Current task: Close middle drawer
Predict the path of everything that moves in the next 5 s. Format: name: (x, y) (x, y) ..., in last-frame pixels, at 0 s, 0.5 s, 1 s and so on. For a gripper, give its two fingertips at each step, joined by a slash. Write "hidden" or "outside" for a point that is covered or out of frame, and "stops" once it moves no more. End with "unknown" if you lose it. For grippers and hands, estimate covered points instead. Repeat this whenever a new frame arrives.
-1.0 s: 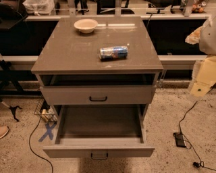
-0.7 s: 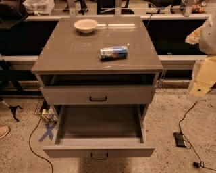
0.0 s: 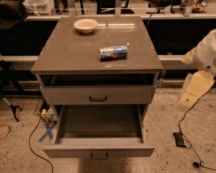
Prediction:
gray drawer with black handle: (100, 132) (100, 132) (100, 132) (100, 132) (100, 132) (100, 132) (100, 132) (100, 132) (100, 132) (100, 122) (100, 122)
robot gripper: (181, 108)/(182, 61) (157, 124)/(161, 97) (141, 134)/(139, 131) (141, 140)/(139, 136) (140, 151)/(139, 148) (139, 156)/(138, 153) (139, 162)/(138, 159) (138, 165)/(137, 162) (136, 165)/(135, 162) (133, 154)/(132, 151) (131, 148)/(130, 145)

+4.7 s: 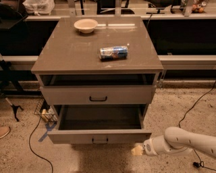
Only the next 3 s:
gray drawer with black handle: (100, 122) (100, 121) (100, 118) (100, 113) (100, 111) (100, 110) (100, 109)
robot gripper: (133, 153)/(132, 151) (130, 146)/(130, 143) (129, 140)/(129, 137) (126, 132)/(126, 129) (125, 127)/(125, 125) (125, 125)/(125, 123) (125, 123)/(125, 120)

